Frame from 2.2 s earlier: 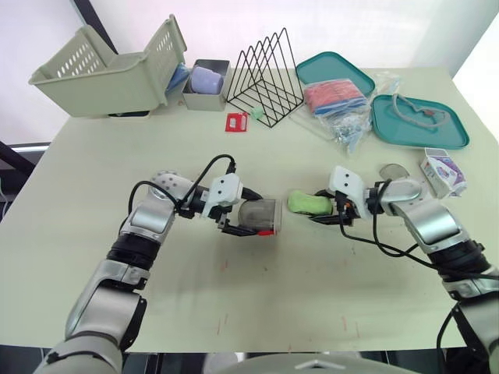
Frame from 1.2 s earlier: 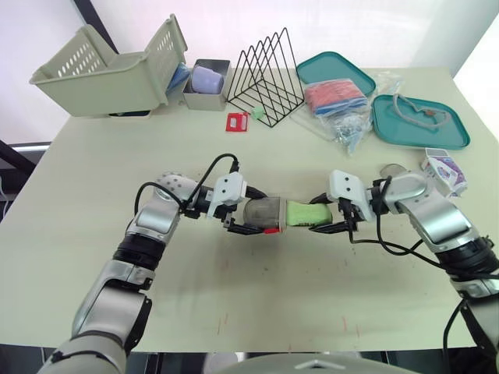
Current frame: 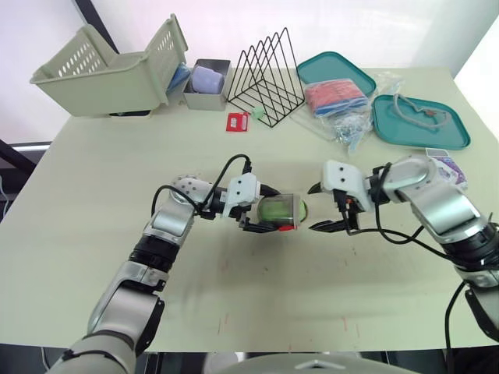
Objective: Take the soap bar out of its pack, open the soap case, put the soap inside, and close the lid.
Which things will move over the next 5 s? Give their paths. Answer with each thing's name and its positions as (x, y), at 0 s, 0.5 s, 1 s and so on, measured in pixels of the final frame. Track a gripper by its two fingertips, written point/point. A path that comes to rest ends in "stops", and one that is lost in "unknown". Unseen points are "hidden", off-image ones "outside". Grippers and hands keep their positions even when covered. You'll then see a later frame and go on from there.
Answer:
green soap bar: (284, 210) (285, 210) (281, 210) (281, 210) (287, 211) (291, 211) (295, 210) (297, 209) (298, 209) (300, 209) (304, 210)
translucent grey soap case body with red tab: (278, 211) (279, 211) (278, 211) (277, 211) (282, 212) (287, 211) (290, 211) (292, 210) (293, 209) (295, 209) (300, 210)
left gripper: (283, 195)/(281, 229) (284, 195)/(281, 229) (281, 195)/(279, 229) (281, 195)/(278, 229) (287, 194)/(284, 230) (292, 194)/(289, 230) (295, 194)/(294, 229) (297, 194)/(296, 229) (298, 192)/(297, 228) (300, 190)/(299, 229) (289, 184)/(289, 224)
right gripper: (307, 192)/(308, 228) (310, 205)/(310, 208) (303, 206)/(303, 210) (324, 197)/(324, 200) (324, 213)/(322, 215) (316, 218)/(314, 219) (303, 216)/(300, 216) (297, 215)/(293, 214) (296, 214)/(292, 214) (299, 213)/(295, 216) (303, 215)/(299, 218)

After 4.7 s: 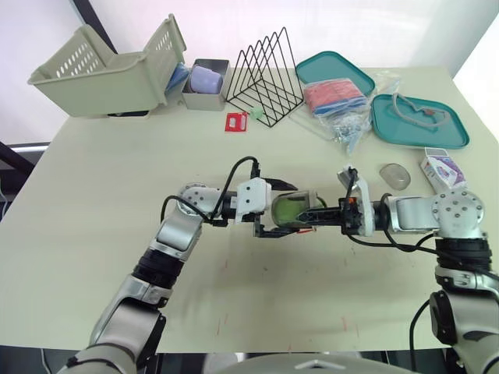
green soap bar: (300, 210) (307, 210) (322, 194) (345, 205) (333, 204) (328, 204) (328, 204) (327, 204) (327, 204) (326, 204) (315, 208)
translucent grey soap case body with red tab: (295, 210) (303, 210) (317, 195) (342, 206) (330, 206) (325, 206) (325, 206) (324, 206) (324, 206) (324, 206) (314, 210)
left gripper: (299, 189)/(299, 231) (283, 180)/(283, 219) (275, 179)/(279, 217) (289, 181)/(295, 218) (319, 180)/(323, 217) (331, 180)/(334, 217) (331, 183)/(335, 218) (331, 187)/(334, 219) (330, 191)/(331, 218) (328, 195)/(329, 217) (316, 199)/(317, 220)
right gripper: (299, 214)/(295, 217) (306, 215)/(302, 218) (320, 197)/(320, 208) (342, 199)/(349, 218) (332, 197)/(337, 218) (328, 196)/(332, 218) (328, 196)/(332, 218) (327, 195)/(331, 220) (325, 193)/(330, 224) (324, 191)/(328, 228) (325, 195)/(326, 231)

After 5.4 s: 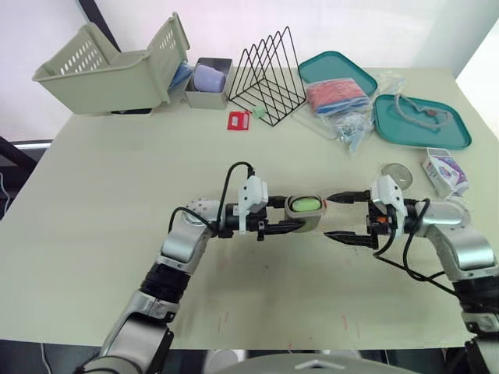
green soap bar: (305, 211) (299, 216) (299, 216) (299, 215) (300, 215) (303, 215) (306, 215) (306, 229) (307, 229) (309, 225) (312, 222)
translucent grey soap case body with red tab: (304, 214) (299, 218) (298, 218) (298, 217) (300, 217) (302, 217) (305, 217) (306, 231) (306, 231) (309, 227) (311, 223)
translucent domed soap case lid: (396, 176) (396, 176) (396, 176) (396, 176) (397, 176) (398, 177) (400, 178) (400, 178) (399, 178) (375, 170) (352, 170)
left gripper: (304, 203)/(306, 224) (299, 206)/(301, 228) (298, 207)/(299, 228) (298, 206)/(300, 228) (300, 207)/(302, 228) (303, 207)/(305, 228) (305, 207)/(307, 228) (305, 220)/(306, 242) (306, 219)/(306, 242) (308, 215)/(309, 238) (311, 212)/(312, 235)
right gripper: (326, 199)/(323, 233) (345, 200)/(334, 232) (394, 205)/(371, 225) (427, 208)/(399, 221) (431, 198)/(406, 214) (415, 184)/(398, 198) (398, 171)/(389, 183) (395, 171)/(385, 182) (398, 171)/(390, 182) (375, 160)/(370, 179) (352, 158)/(351, 182)

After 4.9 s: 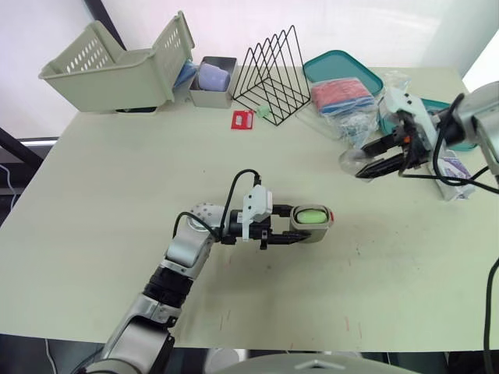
translucent domed soap case lid: (356, 164) (335, 194) (324, 206) (322, 208) (317, 208) (313, 210) stops
right gripper: (356, 152)/(355, 176) (332, 180)/(334, 207) (322, 192)/(325, 220) (320, 194)/(322, 222) (315, 194)/(316, 222) (309, 196)/(311, 223) (307, 199)/(309, 225) (302, 198)/(303, 235) (305, 197)/(305, 231) (314, 198)/(314, 215) (319, 199)/(320, 202)

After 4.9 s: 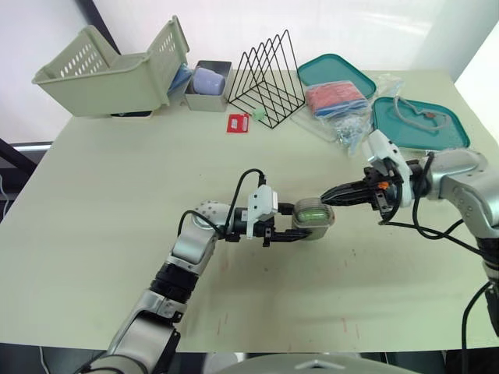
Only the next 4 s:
green soap bar: (313, 221) (312, 221) (311, 221) (312, 221) (312, 220) (310, 225) (303, 236) (296, 238) (293, 236)
translucent grey soap case body with red tab: (313, 223) (312, 223) (311, 223) (312, 223) (312, 223) (310, 230) (304, 241) (297, 243) (293, 239)
translucent domed soap case lid: (313, 211) (312, 211) (312, 212) (312, 211) (312, 209) (310, 209) (303, 212) (297, 213) (292, 211)
left gripper: (311, 210)/(313, 232) (311, 210)/(312, 233) (310, 210)/(312, 233) (311, 210)/(312, 233) (311, 211)/(313, 232) (309, 218)/(312, 234) (303, 230)/(308, 237) (296, 233)/(301, 238) (272, 224)/(281, 236)
right gripper: (320, 198)/(321, 202) (313, 202)/(314, 205) (313, 203)/(315, 207) (320, 189)/(321, 192) (337, 175)/(334, 210) (346, 201)/(349, 241) (348, 206)/(352, 247) (353, 206)/(355, 246) (353, 202)/(353, 240)

